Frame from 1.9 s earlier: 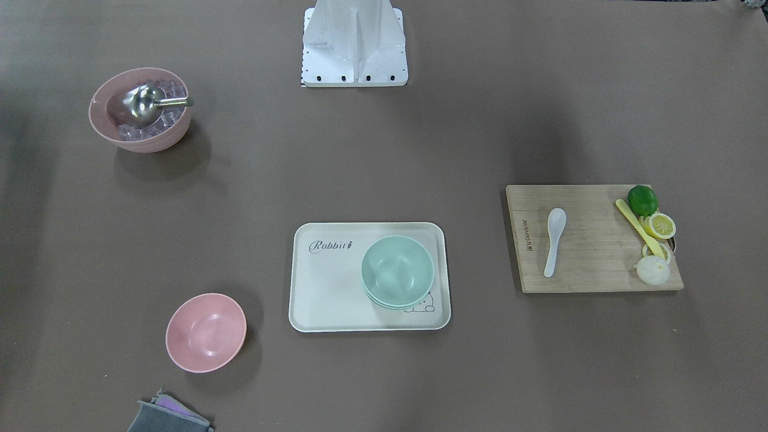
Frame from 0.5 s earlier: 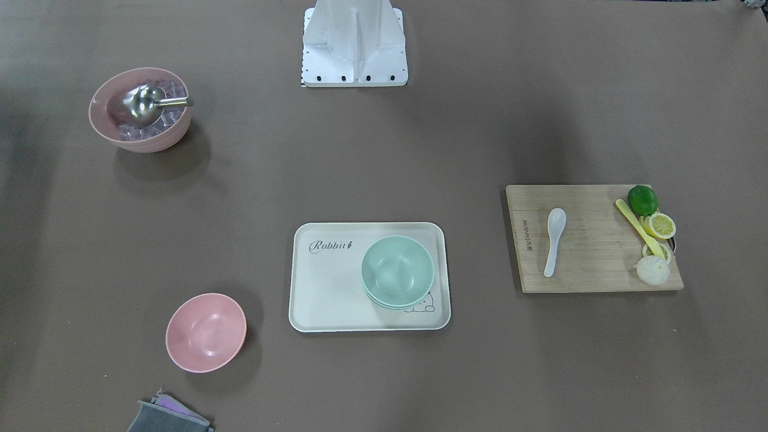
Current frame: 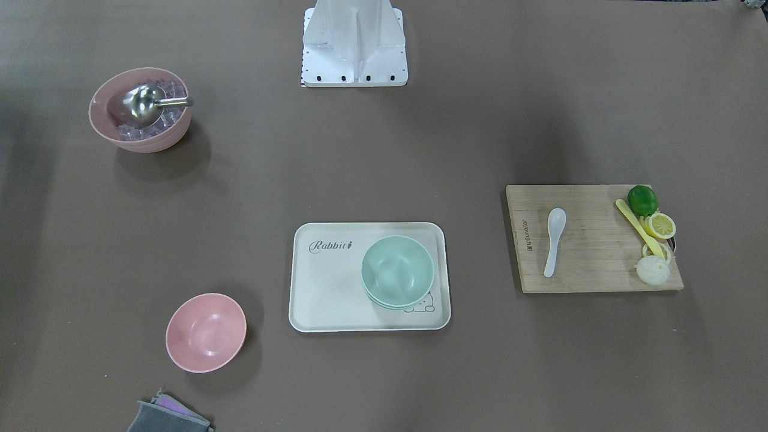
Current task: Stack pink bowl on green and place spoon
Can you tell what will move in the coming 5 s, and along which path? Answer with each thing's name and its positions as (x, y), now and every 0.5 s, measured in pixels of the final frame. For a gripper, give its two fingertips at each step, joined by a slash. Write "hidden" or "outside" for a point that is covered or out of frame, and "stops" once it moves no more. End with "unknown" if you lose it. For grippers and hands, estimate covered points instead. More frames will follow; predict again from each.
robot's left gripper: outside outside outside outside outside outside outside outside outside/(745, 197) outside/(731, 199) outside/(730, 200)
robot's right gripper: outside outside outside outside outside outside outside outside outside (63, 257)/(15, 272) (137, 280)/(89, 295)

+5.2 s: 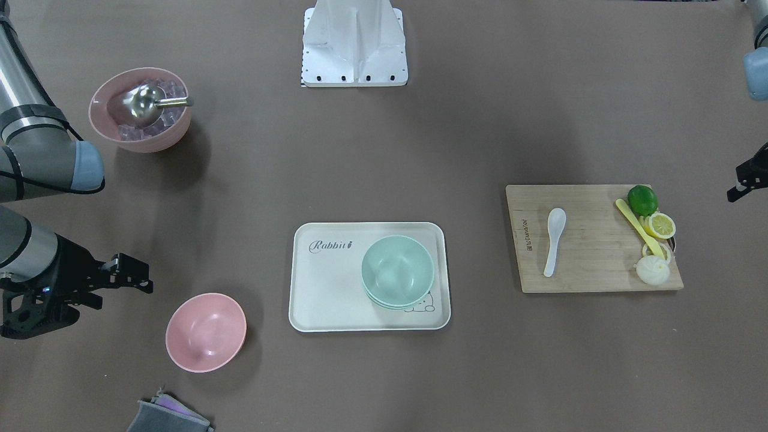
small empty pink bowl: (206, 332) (206, 332) (206, 330) (205, 326) (217, 334) (251, 323) (298, 300) (344, 286) (365, 279) (370, 275) (376, 270)
robot's left gripper: outside/(730, 200) outside/(730, 202) outside/(730, 203) outside/(730, 203) (707, 227)/(660, 214) (581, 232)/(539, 220) (577, 240)/(536, 227) (575, 256)/(536, 243) (565, 256)/(537, 247) (559, 254)/(533, 245) (553, 252)/(538, 248)
robot's right gripper: (152, 290)/(105, 304) (172, 309)/(124, 321) (192, 320)/(147, 327) (181, 325)/(173, 326) (188, 333)/(186, 333) (193, 338)/(191, 338) (250, 305)/(248, 305) (324, 284)/(322, 284) (334, 281)/(332, 281) (340, 278)/(338, 278) (344, 274)/(342, 274)

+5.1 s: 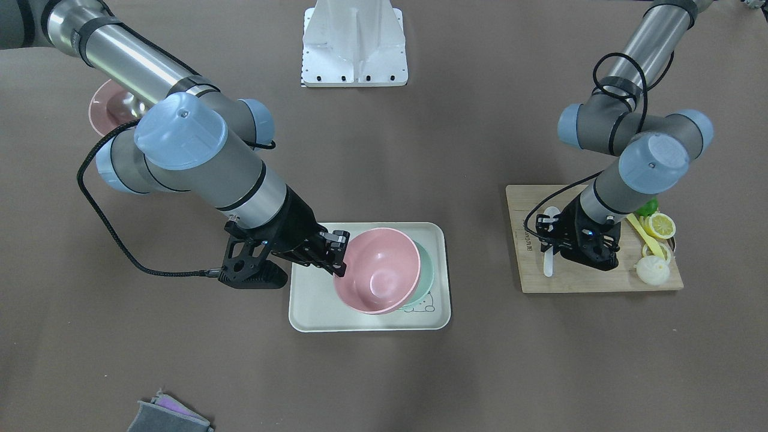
small empty pink bowl: (377, 270) (384, 262) (391, 256) stops
robot's left gripper: (551, 252)/(540, 248) (549, 248)/(542, 246) (560, 246)/(557, 244) (561, 246)/(561, 246) (562, 246)/(561, 246) (562, 246)/(562, 246) (563, 247)/(563, 247) (571, 254)/(551, 247) (563, 256)/(532, 248) stops
robot's right gripper: (344, 273)/(342, 273) (348, 267)/(347, 267) (361, 259)/(359, 259) stops

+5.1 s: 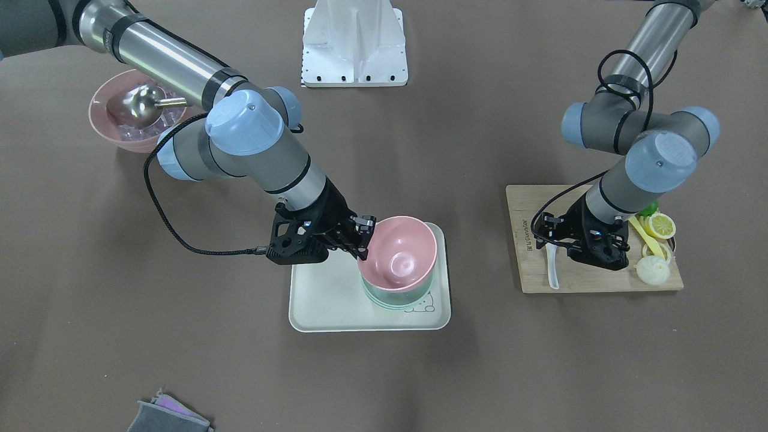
white soup spoon: (551, 252) (551, 252) (551, 252) (550, 251) (543, 246) (536, 242) (515, 243) (453, 261) (410, 272) (403, 271) (403, 262)
robot's left gripper: (565, 253)/(537, 245) (566, 251)/(538, 244) (560, 249)/(533, 242) (552, 247)/(538, 243) (554, 245)/(540, 241) (555, 244)/(541, 240) (517, 235)/(502, 230) (443, 245)/(427, 241) (412, 269)/(396, 265) (406, 263)/(390, 259) (406, 256)/(381, 249)
robot's right gripper: (367, 257)/(365, 257) (367, 257)/(366, 257) (367, 257)/(365, 257) (367, 257)/(365, 257) (379, 255)/(355, 257) (386, 252)/(341, 256) (352, 249)/(308, 256) (286, 255)/(243, 267) (227, 264)/(183, 278) (215, 267)/(171, 281) (205, 270)/(161, 285)

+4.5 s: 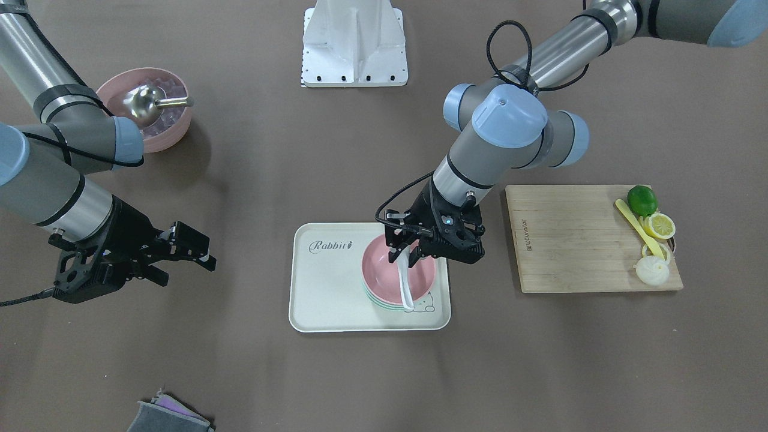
white soup spoon: (403, 271) (403, 262) (403, 253) stops
robot's left gripper: (406, 263)/(390, 259) (406, 256)/(381, 249) (456, 268)/(410, 256) (551, 286)/(503, 273) (718, 286)/(666, 270) outside/(761, 247) outside outside outside outside outside
robot's right gripper: (215, 267)/(171, 281) (205, 270)/(161, 285) (125, 273)/(79, 293) (16, 267)/outside outside outside outside outside stops

